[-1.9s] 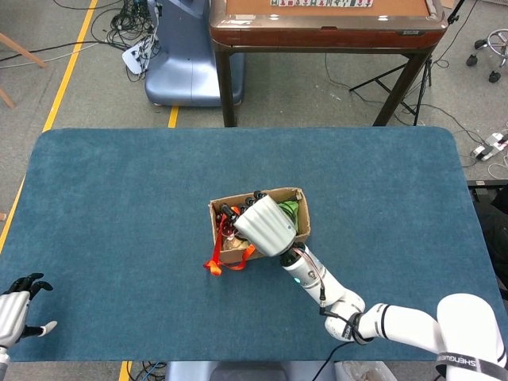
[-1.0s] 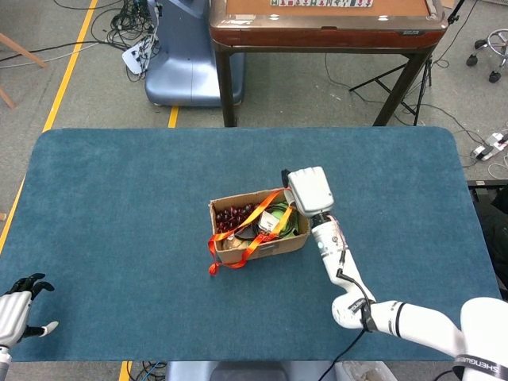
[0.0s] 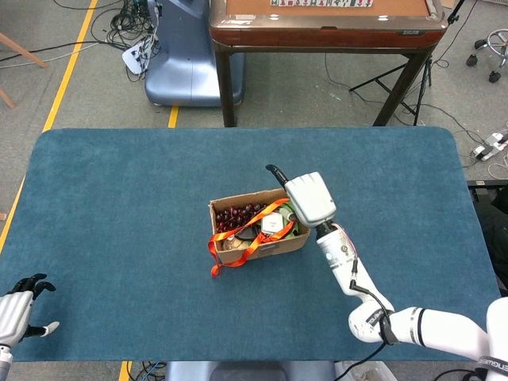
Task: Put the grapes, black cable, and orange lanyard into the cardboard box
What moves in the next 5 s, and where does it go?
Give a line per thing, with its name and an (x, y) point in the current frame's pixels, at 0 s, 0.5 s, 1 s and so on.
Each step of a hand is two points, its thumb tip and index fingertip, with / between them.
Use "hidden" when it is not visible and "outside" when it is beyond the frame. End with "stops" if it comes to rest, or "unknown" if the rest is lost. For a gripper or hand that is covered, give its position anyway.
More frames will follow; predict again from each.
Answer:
right robot hand: (292, 216)/(268, 167) (262, 233)/(239, 205) (240, 260)/(223, 264) (233, 258)/(212, 275) (226, 257)/(205, 277) (222, 257)/(203, 278) (221, 254)/(205, 274) (217, 258)/(204, 278) (216, 260)/(204, 279) (216, 260)/(204, 278) (217, 258)/(206, 274)

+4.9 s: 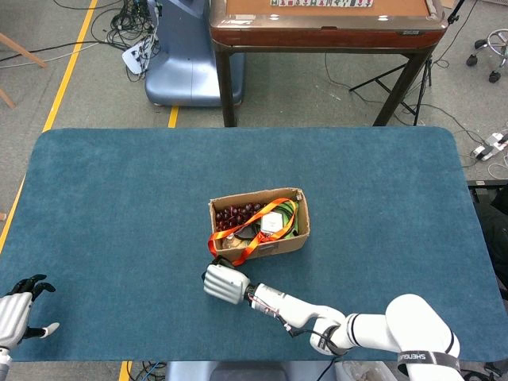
orange lanyard: (253, 232) (253, 232) (250, 234) (249, 234) (251, 226) (254, 218) (257, 216) stops
left robot hand: (59, 324)/(55, 291) (59, 324)/(55, 291) (60, 324)/(57, 291) (62, 325)/(59, 292) (62, 325)/(60, 292) (62, 325)/(60, 292) (63, 325)/(61, 293) (64, 325)/(62, 293) (66, 324)/(63, 291) (70, 319)/(68, 285) (74, 308)/(71, 273)
right robot hand: (217, 258)/(205, 275) (217, 258)/(209, 271) (214, 265)/(201, 281) (207, 258)/(187, 281) (215, 227)/(187, 249) (228, 209)/(206, 213) (248, 211)/(234, 200) (257, 220)/(241, 200) (262, 230)/(238, 206) (334, 243)/(323, 218) (397, 256)/(396, 233)

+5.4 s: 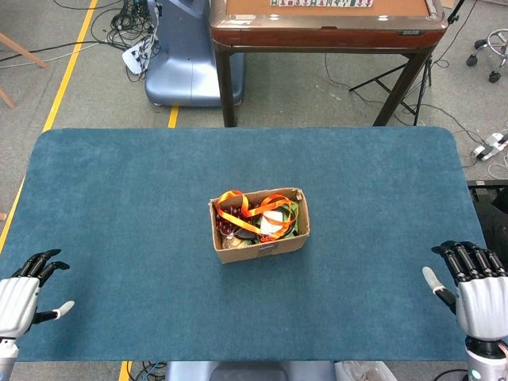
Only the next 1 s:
right robot hand: (425, 269)/(433, 249) (446, 270)/(459, 247) (436, 262)/(441, 236)

